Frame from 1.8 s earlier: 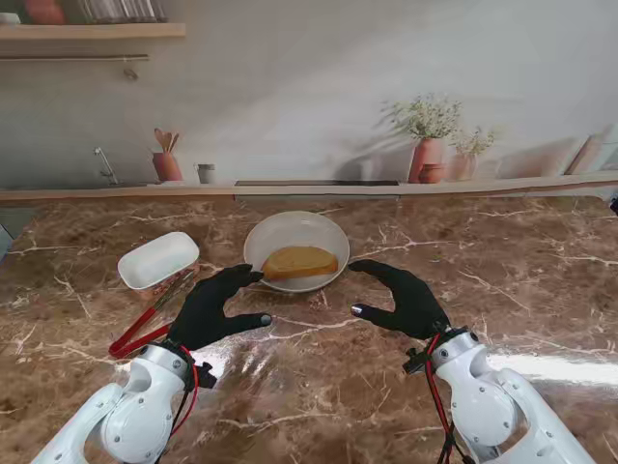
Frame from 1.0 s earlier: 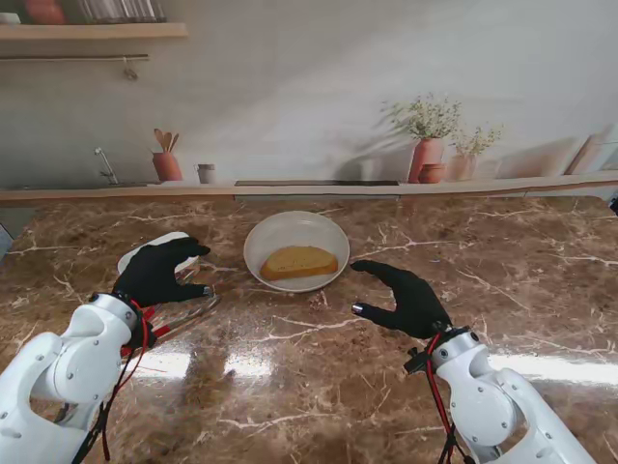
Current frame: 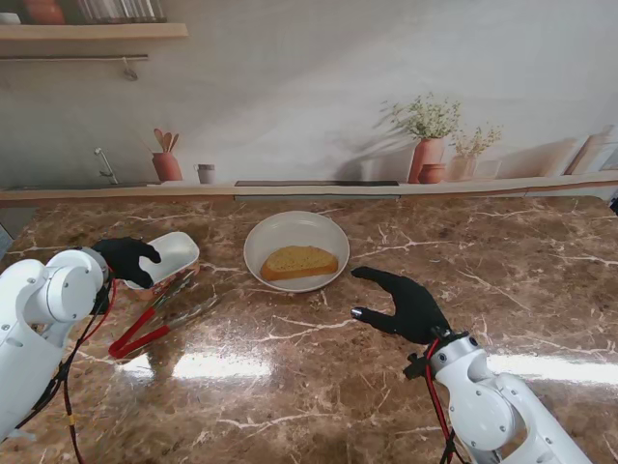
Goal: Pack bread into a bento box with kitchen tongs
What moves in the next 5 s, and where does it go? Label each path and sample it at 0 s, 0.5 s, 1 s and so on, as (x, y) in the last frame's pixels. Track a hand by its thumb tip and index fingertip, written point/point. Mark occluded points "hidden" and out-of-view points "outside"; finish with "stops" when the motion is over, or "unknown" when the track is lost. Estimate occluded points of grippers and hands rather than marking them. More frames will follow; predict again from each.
white and pink bento box: (159, 265) (159, 265) (158, 265) (154, 262) (153, 247) (189, 248) (239, 291) (279, 348) (286, 358) stops
left hand: (151, 284)/(158, 260) (147, 291)/(155, 271) (147, 295)/(154, 277) (148, 290)/(153, 273) (146, 270)/(149, 252) (178, 275)/(182, 258) (221, 321)/(228, 305) (255, 376)/(265, 362) (266, 391)/(274, 378) (267, 394)/(274, 381) (274, 383)/(278, 349)
right hand: (352, 312)/(352, 273) (352, 312)/(353, 274) (351, 314)/(352, 276) (350, 316)/(351, 279) (350, 315)/(352, 278) (356, 312)/(359, 275) (359, 310)/(362, 273) stops

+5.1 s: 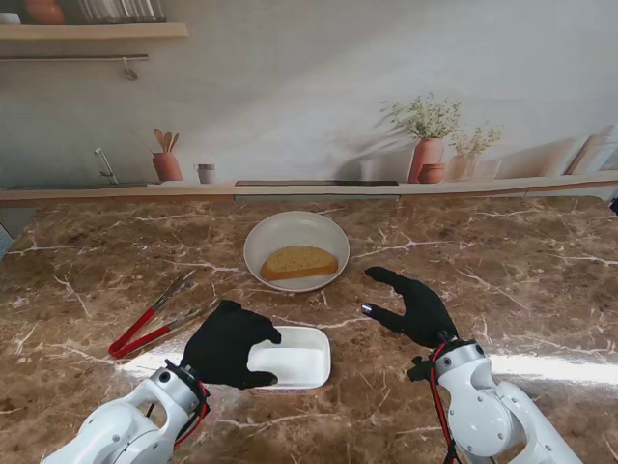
red-handled metal tongs: (160, 318) (160, 318) (160, 318) (160, 318) (161, 318) (161, 316) (153, 312) (149, 311) (156, 312) (153, 304) (158, 284)
left hand: (275, 380)/(279, 340) (201, 338)/(189, 285) (164, 342)/(140, 285) (167, 338)/(146, 290) (173, 342)/(154, 297) (171, 338)/(159, 298) (161, 329)/(156, 296) (155, 324)/(153, 293) (159, 328)/(158, 297) (159, 319)/(158, 291) (164, 300)/(164, 268)
right hand: (363, 308)/(366, 272) (361, 308)/(365, 273) (356, 308)/(358, 273) stops

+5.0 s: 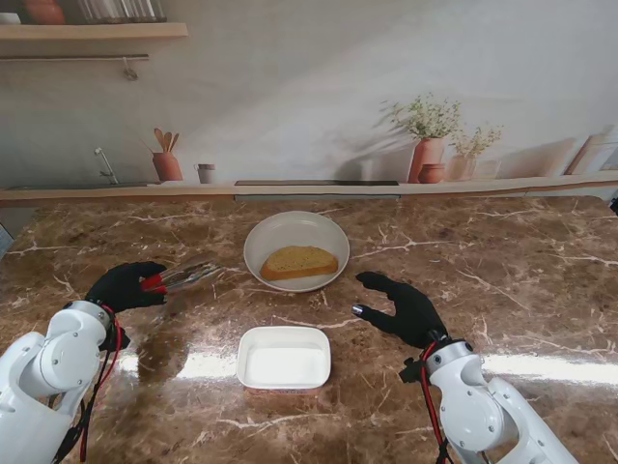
red-handled metal tongs: (158, 284) (202, 261) (223, 252) (228, 254) (232, 256) (234, 258) (235, 258) (238, 260) stops
left hand: (164, 300)/(164, 268) (202, 274)/(207, 247) (221, 266)/(228, 241) (227, 268)/(233, 243) (230, 269)/(237, 245) (232, 271)/(240, 244) (230, 274)/(241, 243) (232, 276)/(244, 246) (235, 275)/(245, 246) (238, 276)/(246, 248) (241, 276)/(247, 248)
right hand: (353, 309)/(357, 277) (358, 306)/(362, 276) (362, 306)/(366, 276) (364, 306)/(367, 276) (365, 306)/(369, 276) (366, 308)/(370, 278) stops

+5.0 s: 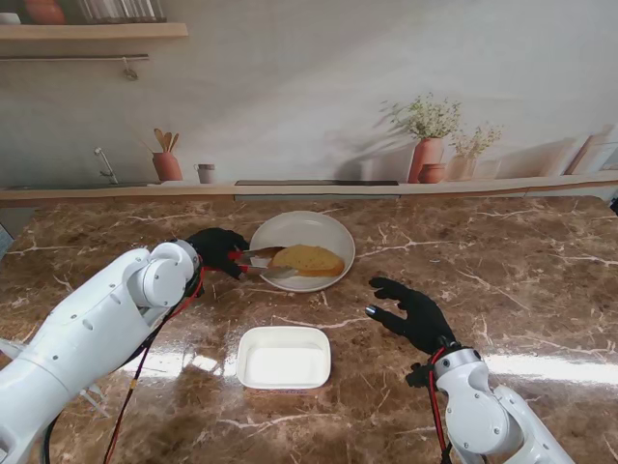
red-handled metal tongs: (242, 261) (242, 258) (241, 249) (224, 254) (200, 279) (193, 298) (193, 309) (193, 315) (192, 320) stops
slice of bread: (306, 261) (306, 258) (309, 247) (300, 255) (282, 288) (279, 315) (277, 330) (274, 341) (273, 348) stops
left hand: (241, 276)/(247, 248) (243, 273)/(245, 246) (242, 264)/(242, 237) (226, 270)/(228, 241) (200, 298)/(208, 265) (193, 317)/(205, 284) (191, 327)/(206, 294) (189, 333)/(206, 300) (186, 338)/(206, 303) stops

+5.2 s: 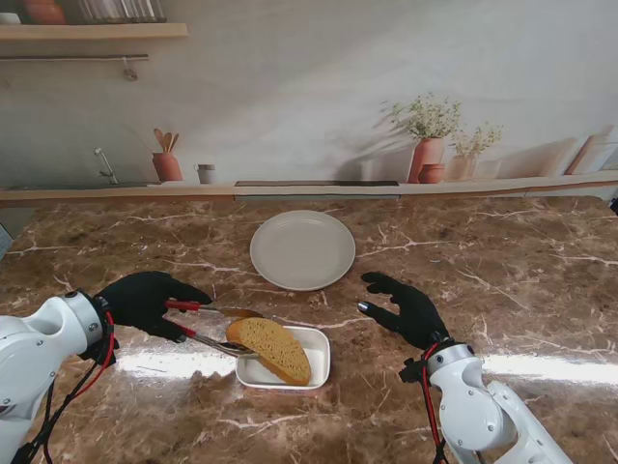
red-handled metal tongs: (190, 321) (194, 321) (191, 322) (188, 321) (185, 323) (177, 320) (158, 309) (142, 318) (145, 320) (160, 322) (169, 327)
left hand: (183, 338)/(210, 302) (187, 338)/(213, 301) (183, 339)/(213, 294) (181, 338)/(213, 285) (177, 340)/(210, 287) (170, 338)/(200, 286) (154, 326)/(172, 283) (145, 333)/(153, 294) (150, 335)/(152, 296) (163, 331)/(157, 293) (175, 321)/(164, 279)

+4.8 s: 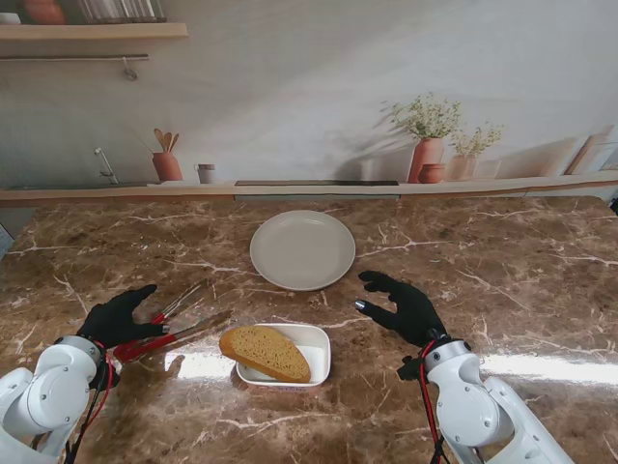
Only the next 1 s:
left hand: (167, 329)/(155, 287) (190, 307)/(179, 265) (237, 304)/(233, 258)
right hand: (356, 304)/(359, 276) (360, 301)/(362, 271) (360, 295)/(360, 258)

